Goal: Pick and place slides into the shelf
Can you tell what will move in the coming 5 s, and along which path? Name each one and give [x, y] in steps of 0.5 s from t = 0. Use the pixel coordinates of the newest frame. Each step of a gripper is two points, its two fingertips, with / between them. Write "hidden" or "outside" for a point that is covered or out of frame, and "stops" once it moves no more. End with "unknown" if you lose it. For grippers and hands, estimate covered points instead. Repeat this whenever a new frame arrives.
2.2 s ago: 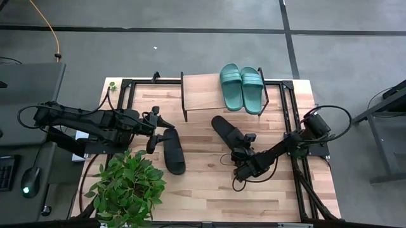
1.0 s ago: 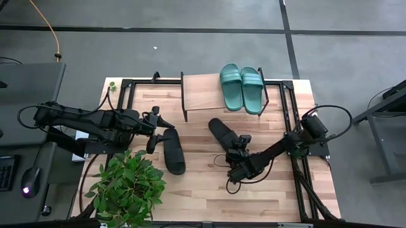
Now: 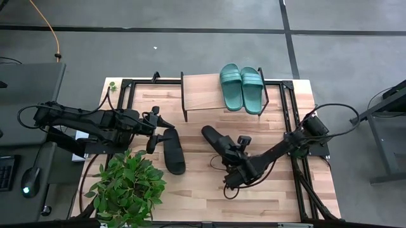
black slide sandal: [219, 143] [214, 141] [209, 138] [205, 133] [204, 117] [203, 104] [202, 89] [203, 84] [206, 84] [209, 85] [211, 86]
robot's right gripper: [230, 145]/[230, 145] [226, 145]/[226, 145] [221, 143]/[221, 143] [217, 138]/[217, 138] [215, 121]/[215, 121] [215, 110]/[215, 110] [215, 97]/[215, 97] [214, 90]/[214, 90] [213, 90]/[213, 90] [219, 92]/[219, 92] [219, 92]/[219, 92]

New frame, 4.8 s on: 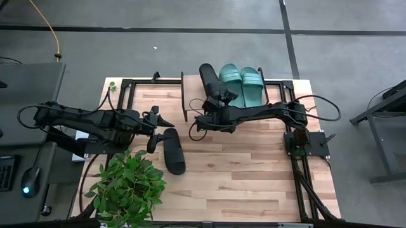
robot's right gripper: [221, 92]/[221, 92] [216, 93]/[216, 93] [223, 93]/[223, 93] [221, 95]/[223, 93] [219, 96]/[224, 91] [218, 98]/[222, 92] [212, 101]/[216, 95] [208, 103]/[211, 95] [200, 100]/[202, 93] [190, 99]/[191, 91] [196, 94]/[198, 86]

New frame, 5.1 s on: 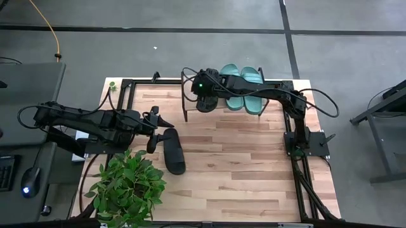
robot's left gripper: [174, 127]/[174, 136] [174, 127]/[174, 136] [174, 127]/[174, 136] [174, 127]/[174, 136] [174, 127]/[174, 136] [174, 127]/[174, 136] [174, 127]/[174, 136] [174, 128]/[173, 137] [169, 132]/[169, 140] [167, 129]/[168, 137] [166, 132]/[166, 139]
robot's right gripper: [199, 93]/[201, 86] [204, 93]/[207, 85] [208, 92]/[211, 85] [208, 93]/[211, 85] [208, 95]/[210, 87] [203, 98]/[205, 90] [194, 122]/[195, 114] [191, 142]/[190, 133] [191, 146]/[191, 138] [195, 151]/[196, 142] [198, 156]/[198, 148]

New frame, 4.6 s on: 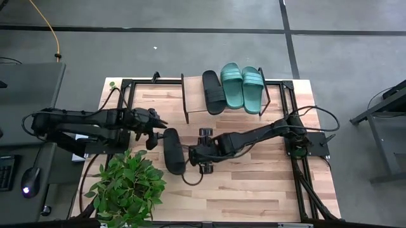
black slide sandal: [174, 151] [174, 151] [174, 151] [174, 151] [174, 151] [174, 151] [174, 151] [175, 150] [176, 148] [177, 146] [178, 142]
robot's left gripper: [166, 128]/[167, 136] [166, 134]/[166, 141] [171, 139]/[170, 145] [171, 143]/[171, 148] [171, 147]/[170, 153] [172, 148]/[171, 155] [173, 152]/[171, 157] [173, 153]/[172, 156] [175, 152]/[175, 153] [176, 151]/[176, 152] [176, 148]/[176, 148]
robot's right gripper: [197, 154]/[198, 145] [198, 156]/[197, 148] [198, 155]/[197, 147] [198, 155]/[197, 147] [198, 155]/[197, 147] [198, 155]/[197, 147] [198, 155]/[197, 147] [198, 155]/[197, 147] [198, 155]/[197, 147] [198, 152]/[197, 144] [187, 157]/[185, 149]

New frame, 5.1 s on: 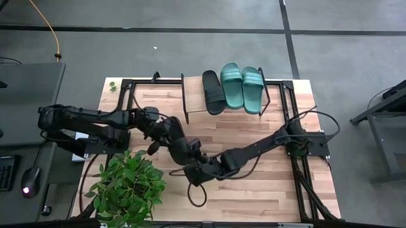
black slide sandal: [178, 141] [178, 139] [178, 139] [179, 139] [179, 140] [179, 140] [180, 141] [181, 140] [181, 139] [184, 130] [189, 118]
robot's left gripper: [175, 147]/[175, 147] [174, 145]/[174, 145] [174, 145]/[174, 145] [174, 145]/[174, 145] [174, 144]/[174, 145] [175, 143]/[175, 143] [176, 140]/[175, 143] [175, 131]/[174, 139] [169, 126]/[168, 133] stops
robot's right gripper: [187, 158]/[184, 151] [181, 153]/[179, 147] [183, 149]/[181, 143] [184, 144]/[182, 138] [183, 142]/[183, 141] [184, 141]/[184, 141] [184, 142]/[184, 142] [184, 141]/[184, 141] [185, 142]/[185, 142] [190, 140]/[190, 140] [194, 123]/[194, 123]

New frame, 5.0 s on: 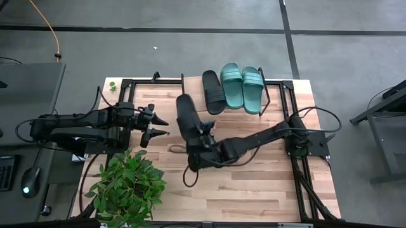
black slide sandal: [189, 118] [195, 103] [192, 95] [193, 92] [193, 92] [193, 93] [195, 97] stops
robot's right gripper: [194, 123]/[194, 123] [202, 104]/[202, 104] [198, 93]/[198, 93] [199, 88]/[199, 88] [198, 91]/[198, 91] [199, 95]/[199, 95] [202, 100]/[202, 100] [201, 106]/[201, 103] [202, 106]/[203, 100] [198, 106]/[199, 100] [192, 111]/[194, 104]

